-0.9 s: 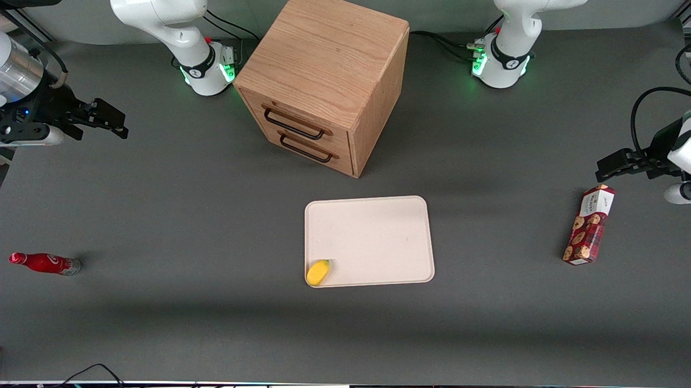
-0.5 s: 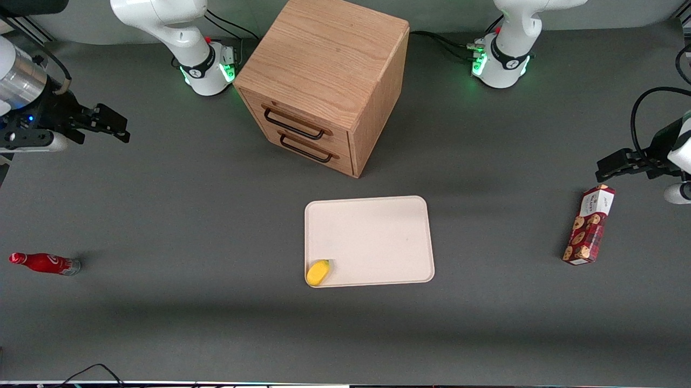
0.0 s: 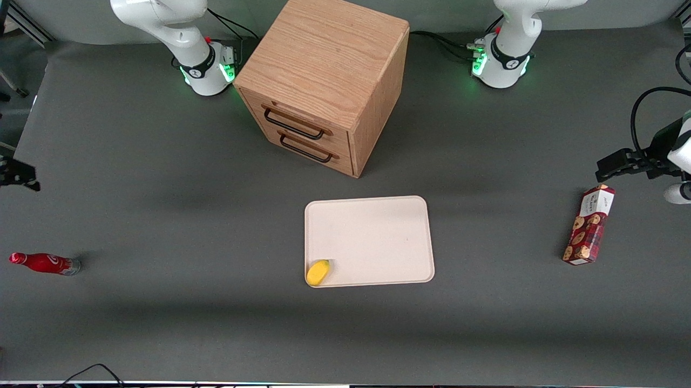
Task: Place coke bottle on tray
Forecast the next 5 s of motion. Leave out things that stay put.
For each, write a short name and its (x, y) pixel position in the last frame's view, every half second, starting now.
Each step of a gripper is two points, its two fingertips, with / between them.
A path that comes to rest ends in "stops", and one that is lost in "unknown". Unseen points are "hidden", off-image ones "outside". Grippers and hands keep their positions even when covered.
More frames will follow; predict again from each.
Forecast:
red coke bottle: (50, 263) (50, 263) (50, 263) (50, 263) (50, 263) (49, 264) (52, 259) (58, 235) (131, 225) (214, 218) (297, 212)
gripper: outside/(37, 190) outside/(33, 234) outside/(22, 247) (5, 270)/(39, 250) (10, 271)/(39, 252) (23, 266)/(34, 259) (28, 264)/(39, 257) (20, 237)/(33, 231) (113, 214)/(126, 213) (244, 198)/(257, 199) (288, 206)/(300, 208)

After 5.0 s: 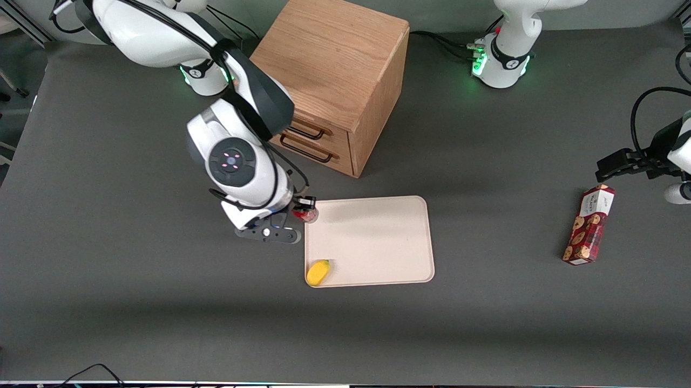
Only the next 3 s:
gripper: (290, 207)/(301, 208) (303, 209)/(314, 210) (304, 212)/(314, 213) (295, 212)/(322, 217) (259, 214)/(295, 220) (144, 207)/(183, 211) (46, 187)/(90, 185)

